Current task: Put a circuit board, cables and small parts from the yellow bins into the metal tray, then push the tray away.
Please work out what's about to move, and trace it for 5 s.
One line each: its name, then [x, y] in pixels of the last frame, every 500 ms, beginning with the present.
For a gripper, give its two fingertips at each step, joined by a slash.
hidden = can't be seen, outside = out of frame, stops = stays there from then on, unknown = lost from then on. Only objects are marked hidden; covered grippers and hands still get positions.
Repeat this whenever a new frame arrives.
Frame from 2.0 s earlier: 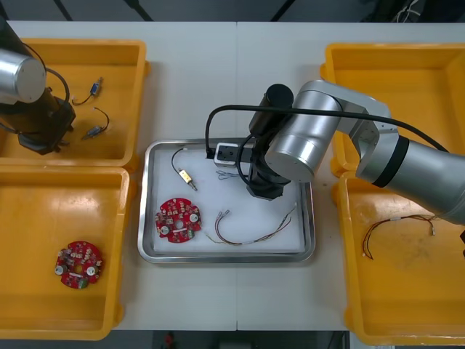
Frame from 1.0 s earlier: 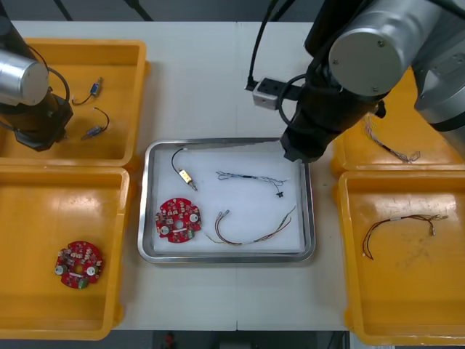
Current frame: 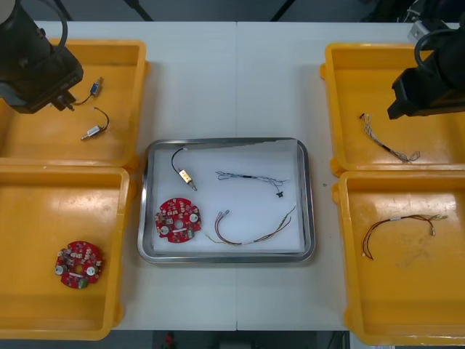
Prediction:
small silver part with black wire: [62, 102] [110, 119] [158, 136] hidden hidden hidden hidden [211, 178] stops
robot's left gripper: [71, 103]/[65, 108] [113, 111]/[108, 117] [165, 137]/[162, 144] [205, 160]/[201, 165] [218, 179]/[214, 184] [223, 170]/[209, 186] [179, 132]/[158, 152] [94, 121]/[62, 126] [48, 138]/[16, 147] [27, 173]/outside [20, 195]/outside
robot's right gripper: [391, 117]/[418, 115] [427, 135]/[456, 137] [444, 165]/outside [445, 176]/outside [444, 176]/outside [444, 176]/outside [444, 176]/outside [444, 177]/outside [402, 187]/[429, 181] [352, 201]/[373, 187] [296, 228]/[308, 204]

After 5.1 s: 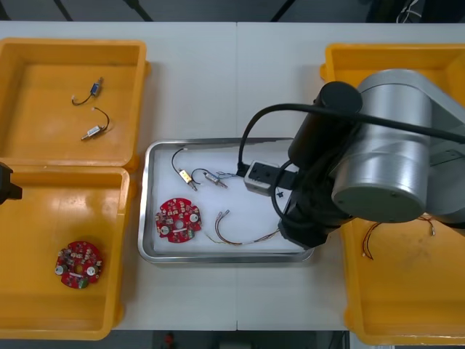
metal tray with white liner: [227, 201] [227, 201] [227, 201] [227, 202] [228, 198] [228, 173] [230, 141] [233, 116] [230, 91] [229, 70] [231, 56]
round red circuit board: [178, 220] [178, 220] [178, 220] [179, 219] [181, 213] [182, 190] [186, 159] [190, 132] [188, 107] [188, 86] [190, 71]
small brass part with black wire: [184, 172] [184, 172] [184, 172] [186, 172] [190, 166] [190, 146] [192, 117] [195, 93] [194, 70] [194, 51] [198, 37]
small silver part with black wire: [211, 178] [211, 178] [211, 178] [213, 179] [216, 174] [215, 152] [217, 123] [219, 98] [217, 76] [217, 56] [220, 43]
gray cable with black connector: [251, 180] [251, 180] [251, 180] [254, 182] [257, 179] [256, 156] [256, 125] [258, 101] [255, 78] [253, 59] [255, 46]
multicolored cable: [251, 229] [251, 229] [251, 229] [251, 231] [252, 227] [253, 217] hidden hidden hidden hidden hidden
robot's right gripper: [286, 235]/[296, 210] [248, 269]/[252, 241] [233, 276]/[235, 250] [228, 272]/[230, 254] [228, 266]/[229, 257] [230, 230]/[230, 223] [234, 194]/[235, 188] [240, 164]/[240, 157] [231, 139]/[231, 134] [229, 109]/[230, 104] [230, 100]/[230, 95]

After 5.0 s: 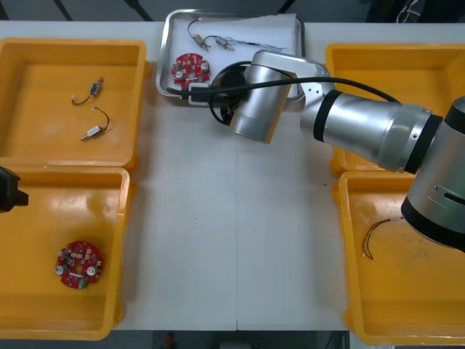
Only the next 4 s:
robot's right gripper: [230, 100]/[230, 95] [234, 112]/[236, 90] [251, 111]/[256, 86] [335, 119]/[347, 96] [434, 140]/[455, 125] outside [452, 188]/outside [437, 193]/[463, 193] [437, 193]/[463, 193]

